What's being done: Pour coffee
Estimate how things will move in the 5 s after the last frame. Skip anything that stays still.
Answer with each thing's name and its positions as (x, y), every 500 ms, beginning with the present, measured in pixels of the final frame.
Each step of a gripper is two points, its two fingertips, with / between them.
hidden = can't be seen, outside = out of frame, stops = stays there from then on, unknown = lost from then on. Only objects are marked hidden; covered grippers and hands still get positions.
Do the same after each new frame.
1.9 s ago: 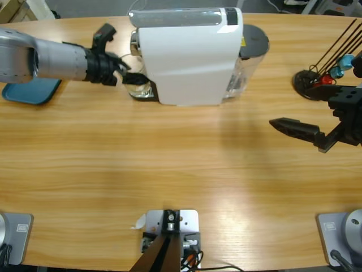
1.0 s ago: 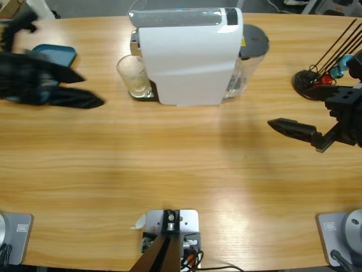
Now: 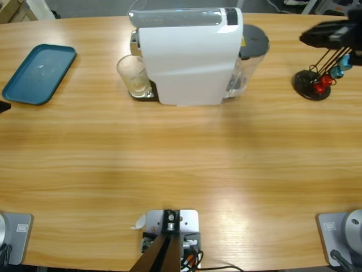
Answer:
left gripper: (12, 105)/(0, 94) (18, 98)/(11, 93) (21, 94)/(17, 92) (23, 92)/(19, 89) (27, 92)/(23, 90) (30, 93)/(26, 90) (32, 94)/(28, 91) (35, 95)/(31, 92) (38, 96)/(34, 93) stops
right gripper: (299, 39)/(301, 35) outside outside (233, 1)/(234, 0) (226, 9)/(227, 7) (232, 9)/(233, 6) (230, 8)/(232, 5) (230, 7)/(232, 5) (230, 8)/(231, 6) (226, 11)/(228, 9) (228, 13)/(229, 11)

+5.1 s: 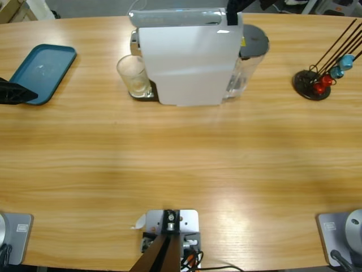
right gripper: (228, 14)/(229, 11) (242, 5)/(243, 2) (232, 5)/(234, 2) (228, 7)/(230, 5) (228, 10)/(230, 8) (228, 11)/(230, 8) (228, 11)/(230, 8) (228, 11)/(229, 8) (226, 11)/(227, 8) outside (280, 63)/(309, 35)

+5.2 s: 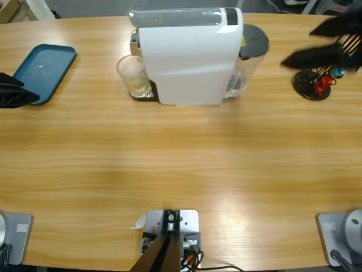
left gripper: (40, 98)/(25, 84) (53, 99)/(36, 82) (61, 107)/(44, 89) (63, 108)/(46, 90) (64, 108)/(48, 90) (66, 109)/(49, 90) (67, 109)/(50, 90) (69, 109)/(52, 90) (70, 109)/(53, 90) (71, 110)/(53, 91) (74, 112)/(57, 93)
right gripper: (280, 63)/(309, 35) (262, 113)/(289, 76) (266, 133)/(291, 97) (265, 135)/(290, 100) stops

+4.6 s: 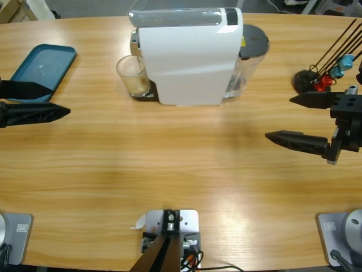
clear glass cup: (134, 76) (134, 76) (134, 76) (134, 76) (134, 76) (134, 76) (134, 76) (134, 76) (134, 75) (135, 74) (98, 65)
left gripper: (71, 110)/(53, 91) (74, 113)/(57, 94) (75, 116)/(57, 96) (91, 105)/(72, 85) (108, 95)/(87, 73) (123, 87)/(102, 64) (135, 89)/(114, 67) (145, 89)/(125, 68) (147, 85)/(128, 67) (149, 81)/(132, 65) (115, 70)/(95, 57)

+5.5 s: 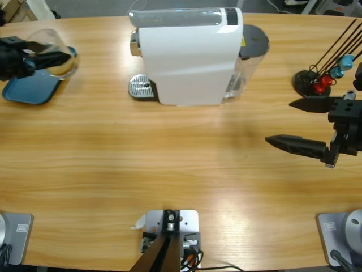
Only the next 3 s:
clear glass cup: (52, 54) (24, 52) (26, 60) (30, 61) stops
left gripper: (71, 56)/(48, 46) (40, 48)/(20, 47) (39, 56)/(21, 54) (41, 58)/(21, 56) (61, 81)/(41, 70) (86, 108)/(66, 88) (111, 136)/(90, 105)
right gripper: (265, 138)/(288, 105) (265, 138)/(288, 104) (266, 135)/(290, 101) (266, 135)/(290, 101) (262, 139)/(285, 105) (256, 143)/(279, 110) (251, 148)/(272, 116)

